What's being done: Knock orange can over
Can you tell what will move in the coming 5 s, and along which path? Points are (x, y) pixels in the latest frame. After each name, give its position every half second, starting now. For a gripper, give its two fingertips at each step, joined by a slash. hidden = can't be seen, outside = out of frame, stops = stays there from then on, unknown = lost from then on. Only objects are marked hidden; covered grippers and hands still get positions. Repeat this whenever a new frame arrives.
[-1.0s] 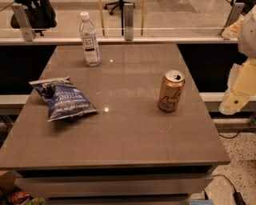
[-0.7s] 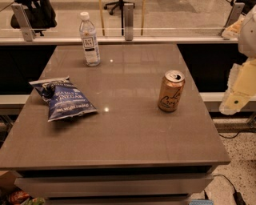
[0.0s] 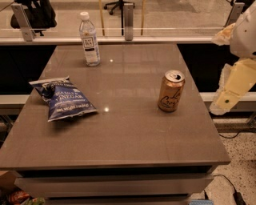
orange soda can: (171, 91) (171, 91) (171, 91) (171, 90) (171, 89) (171, 89) (170, 89) (186, 89) (192, 88) (188, 85) (184, 82)
robot gripper: (216, 110)/(214, 40) (199, 112)/(199, 47) (180, 115)/(185, 55) (174, 116)/(181, 61) (168, 117)/(177, 68) (164, 117)/(175, 72) (166, 113)/(178, 72) (171, 106)/(188, 64) (173, 104)/(192, 60) (172, 104)/(190, 60) (172, 105)/(189, 60)

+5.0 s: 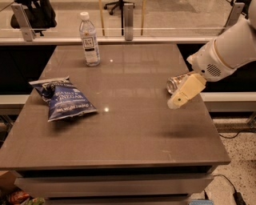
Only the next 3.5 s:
orange soda can: (184, 82) (181, 79) (178, 77) (176, 75) (174, 74) (172, 72) (171, 70) (171, 70)
robot gripper: (172, 105)/(189, 60) (171, 106)/(185, 60) (171, 106)/(183, 60) (170, 106)/(181, 60) (168, 105)/(178, 59) (168, 103)/(175, 56) (168, 102)/(173, 54) (168, 101)/(172, 52)

